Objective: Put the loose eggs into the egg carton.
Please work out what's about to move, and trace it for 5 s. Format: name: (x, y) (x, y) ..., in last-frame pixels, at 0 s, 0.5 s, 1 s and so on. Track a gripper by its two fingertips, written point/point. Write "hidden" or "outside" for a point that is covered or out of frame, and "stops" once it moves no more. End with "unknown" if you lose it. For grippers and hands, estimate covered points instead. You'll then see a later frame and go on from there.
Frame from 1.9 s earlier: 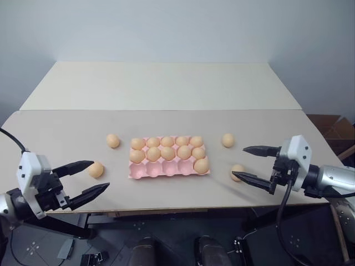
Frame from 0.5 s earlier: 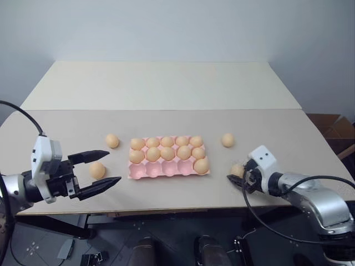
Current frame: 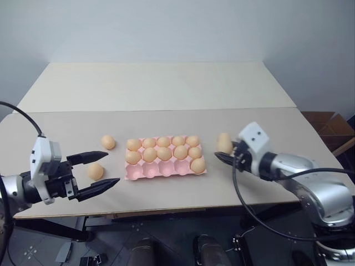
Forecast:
brown egg: (225, 147) (186, 160) (184, 166) (184, 166) (184, 166) (183, 166) (181, 166) (182, 166) (183, 166) (181, 166) (184, 166)
brown egg: (224, 139) (226, 140) (226, 140) (227, 139) (227, 139) (226, 137) (195, 135) (170, 161) (167, 168) (165, 168) (168, 168)
left gripper: (109, 154)/(120, 179) (108, 153)/(120, 178) (93, 160)/(106, 182) (95, 158)/(108, 180) (97, 156)/(110, 178) (99, 157)/(112, 180) (98, 158)/(111, 180) (98, 158)/(112, 181) (99, 158)/(112, 183) (92, 161)/(104, 185) (83, 168)/(103, 175)
right gripper: (227, 142)/(214, 154) (189, 156)/(178, 167) (225, 140)/(211, 159) (228, 137)/(212, 152) (230, 134)/(213, 144) (230, 132)/(214, 140) (197, 129)/(183, 140) (173, 154)/(159, 163) (215, 131)/(200, 151) (237, 154)/(229, 178) (234, 151)/(226, 176)

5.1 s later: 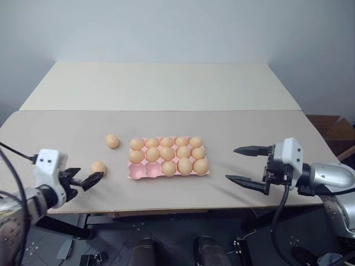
brown egg: (98, 169) (99, 168) (136, 158) (151, 167) stops
brown egg: (112, 141) (112, 141) hidden (112, 141) (111, 141) (111, 142) (111, 142) (111, 142) (108, 137) (125, 160) (137, 169)
left gripper: (81, 169)/(103, 173) (98, 167)/(108, 168) (135, 154)/(146, 163) (150, 155)/(162, 173) (85, 161)/(100, 180) (88, 149)/(106, 161) (92, 137)/(112, 142) (108, 134)/(125, 135) (105, 131)/(118, 133) (130, 149)/(139, 157) (125, 146)/(140, 163)
right gripper: (233, 151)/(225, 176) (232, 150)/(224, 177) (233, 149)/(223, 175) (234, 151)/(222, 177) (232, 145)/(223, 170) (232, 143)/(222, 168) (231, 141)/(222, 166) (230, 139)/(220, 165) (231, 140)/(220, 166) stops

